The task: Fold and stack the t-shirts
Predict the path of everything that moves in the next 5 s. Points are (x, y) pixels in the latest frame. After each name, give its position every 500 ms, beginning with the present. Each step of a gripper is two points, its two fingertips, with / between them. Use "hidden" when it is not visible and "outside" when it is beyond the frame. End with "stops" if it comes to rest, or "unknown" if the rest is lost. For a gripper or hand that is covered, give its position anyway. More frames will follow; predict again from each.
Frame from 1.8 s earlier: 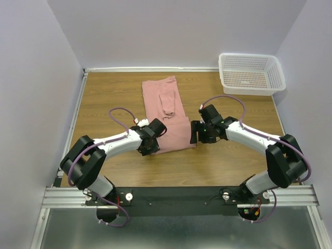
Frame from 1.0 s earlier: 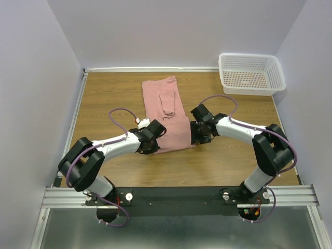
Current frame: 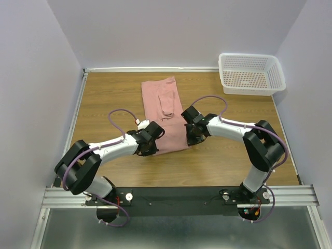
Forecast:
pink printed t-shirt: (166, 117) (166, 137) (168, 140) (166, 132) (165, 128) (164, 125) (163, 123) (162, 122) stops
robot's left gripper: (153, 153)/(153, 153) (163, 186)/(163, 186) (156, 153)/(156, 153) (147, 130)/(147, 130) (144, 125)/(144, 125) (141, 125)/(141, 125) (141, 124)/(141, 124) (140, 121)/(140, 121) (135, 121)/(143, 116) (138, 113)/(141, 112) (145, 112)/(145, 112)
robot's right gripper: (190, 147)/(190, 147) (207, 173)/(207, 173) (190, 140)/(190, 140) (180, 115)/(180, 115) (177, 109)/(177, 109) (174, 112)/(174, 112) (173, 106)/(173, 106) (171, 106)/(171, 106) (166, 106)/(173, 104) (164, 104)/(169, 102) (162, 108)/(165, 107)

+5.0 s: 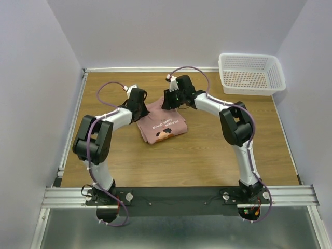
robot's left gripper: (145, 112)/(145, 112) (140, 104)/(144, 102) (136, 120)/(146, 115) (162, 131)/(166, 129) (159, 140)/(160, 139) (153, 141)/(156, 138) (153, 145)/(153, 145) (153, 146)/(153, 146) (153, 146)/(153, 146) (136, 137)/(145, 132) (132, 138)/(143, 133)
robot's right gripper: (162, 108)/(165, 107) (166, 100)/(170, 100) (167, 109)/(172, 108) (169, 122)/(172, 122) (173, 128)/(176, 128) (176, 124)/(179, 125) (161, 133)/(162, 133) (173, 135)/(173, 135) (183, 140)/(183, 140) (181, 121)/(185, 121) (184, 123)/(191, 124)

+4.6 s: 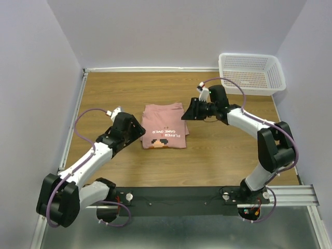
pink printed t-shirt: (164, 127) (164, 127) (164, 127) (163, 129) (163, 130) (163, 130) (163, 129) (163, 129) (163, 128) (188, 123) (227, 119)
robot's left gripper: (135, 136)/(144, 130) (132, 138)/(143, 133) (141, 135)/(146, 134) (146, 139)/(146, 139) (139, 141)/(144, 138) (139, 121)/(139, 121) (143, 119)/(143, 119) (129, 112)/(137, 108) (104, 115)/(114, 110) (103, 119)/(114, 114) (103, 118)/(114, 113)
robot's right gripper: (182, 118)/(186, 119) (184, 123)/(191, 124) (178, 131)/(185, 132) (179, 135)/(180, 135) (179, 132)/(186, 133) (178, 111)/(183, 112) (179, 113)/(180, 113) (181, 116)/(189, 118) (175, 131)/(184, 132) (187, 129)/(187, 129) (239, 124)/(239, 124)

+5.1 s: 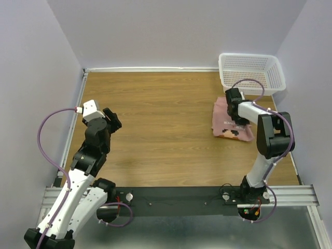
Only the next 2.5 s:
pink printed t-shirt: (233, 119) (255, 118) (260, 117) stops
robot's left gripper: (104, 118)/(115, 114) (108, 121)/(119, 117) (100, 112)/(113, 106) (68, 121)/(86, 110) (59, 120)/(76, 107) (67, 115)/(83, 103)
robot's right gripper: (249, 123)/(249, 123) (271, 113)/(281, 112) (285, 88)/(305, 96) (309, 106)/outside (301, 112)/(326, 126) (296, 110)/(321, 122)

